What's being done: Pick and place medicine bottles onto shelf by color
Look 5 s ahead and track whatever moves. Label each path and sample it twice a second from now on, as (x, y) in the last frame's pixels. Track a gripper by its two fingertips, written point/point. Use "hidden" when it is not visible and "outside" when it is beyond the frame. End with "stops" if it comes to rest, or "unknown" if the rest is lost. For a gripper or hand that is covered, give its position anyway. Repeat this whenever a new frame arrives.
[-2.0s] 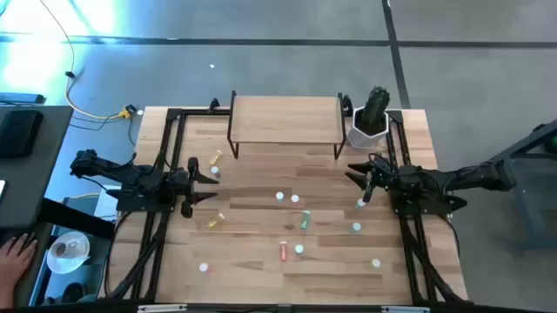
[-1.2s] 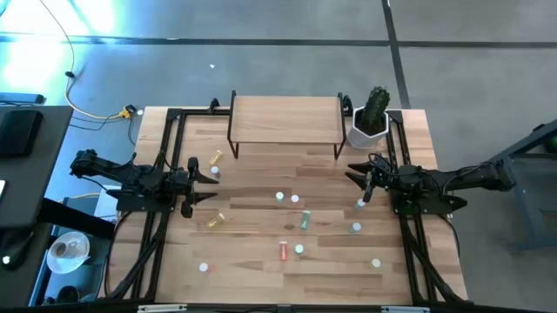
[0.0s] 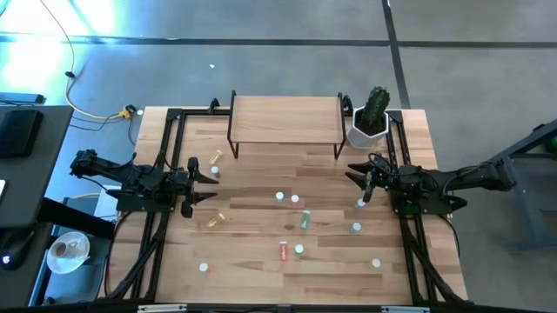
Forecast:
robot's left gripper: (219, 184)/(218, 194) (219, 184)/(218, 194) (219, 184)/(218, 194) (219, 178)/(219, 188) (218, 176)/(218, 186) (217, 170)/(218, 180) (214, 160)/(216, 170) stops
robot's right gripper: (345, 172)/(347, 166) (345, 172)/(347, 166) (345, 172)/(347, 166) (345, 172)/(347, 166) (345, 171)/(347, 166) (349, 161)/(350, 155) (329, 169)/(331, 162) (305, 178)/(307, 169) (293, 194)/(294, 184) (292, 202)/(293, 193) (293, 204)/(294, 195)

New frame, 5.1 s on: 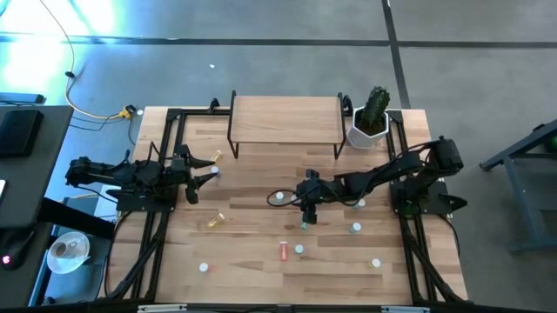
red bottle with white cap: (295, 200) (295, 200) (297, 187) (308, 149) (323, 109) hidden hidden hidden hidden hidden hidden
robot's right gripper: (292, 204)/(293, 195) (292, 202)/(293, 197) (292, 195)/(293, 190) (300, 144)/(302, 140) (319, 104)/(323, 100) (323, 89)/(328, 87) (317, 99)/(321, 97) stops

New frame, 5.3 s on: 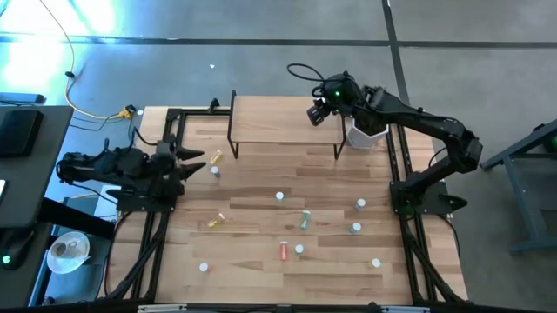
robot's left gripper: (205, 154)/(207, 163) (207, 161)/(211, 170) (209, 163)/(216, 169) (209, 163)/(216, 168) (210, 165)/(217, 171) (211, 166)/(218, 172) (211, 166)/(218, 172) (212, 166)/(218, 172) (213, 168)/(217, 172) (215, 164)/(218, 169) (221, 134)/(225, 139)

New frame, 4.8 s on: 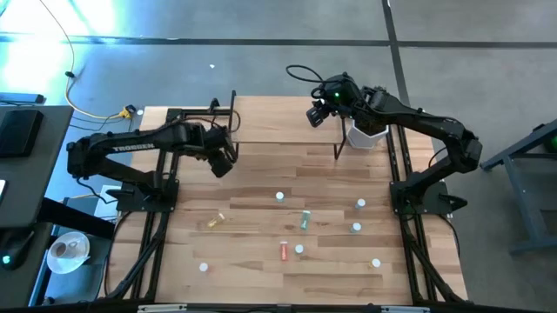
robot's left gripper: (216, 148)/(220, 153) (220, 111)/(224, 116) (232, 87)/(236, 93) (242, 96)/(245, 102) (246, 102)/(248, 107) (244, 99)/(246, 104) (244, 99)/(247, 105) (243, 99)/(248, 107) (240, 97)/(245, 106) (235, 97)/(240, 106) (238, 127)/(242, 137)
robot's right gripper: (313, 103)/(320, 98) (313, 103)/(320, 98) (313, 103)/(320, 98) (313, 103)/(320, 98) (313, 103)/(320, 98) (313, 103)/(320, 98) (313, 103)/(320, 98) (315, 101)/(322, 96) (324, 107)/(330, 102) (332, 148)/(338, 142) (339, 190)/(346, 185)

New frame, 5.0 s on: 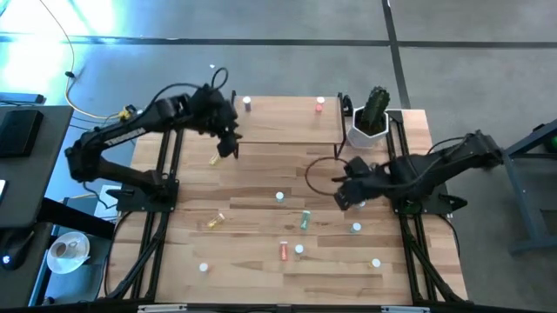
yellow bottle with white cap: (374, 263) (374, 263) (374, 263) hidden hidden hidden hidden hidden hidden hidden (298, 90)
robot's left gripper: (238, 127)/(242, 137) (241, 146)/(244, 156) (244, 145)/(247, 155) (244, 145)/(247, 155) (246, 143)/(249, 153) (246, 143)/(249, 153) (246, 143)/(249, 153) (246, 142)/(249, 153) (239, 125)/(243, 136) (227, 109)/(233, 118) (226, 108)/(232, 118)
robot's right gripper: (339, 190)/(346, 185) (348, 219)/(354, 215) (361, 244)/(368, 239) (373, 259)/(380, 254) (372, 265)/(379, 260) (372, 264)/(380, 260) (374, 264)/(378, 262) (353, 259)/(358, 257) (313, 218)/(317, 215) (292, 152)/(296, 147) (300, 97)/(304, 94)

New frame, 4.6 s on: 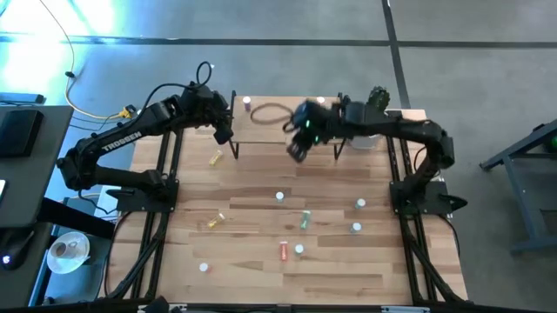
robot's right gripper: (293, 139)/(297, 135) (301, 91)/(305, 88) (298, 97)/(302, 94) (299, 89)/(303, 86) (300, 101)/(304, 97) (299, 110)/(303, 107) stops

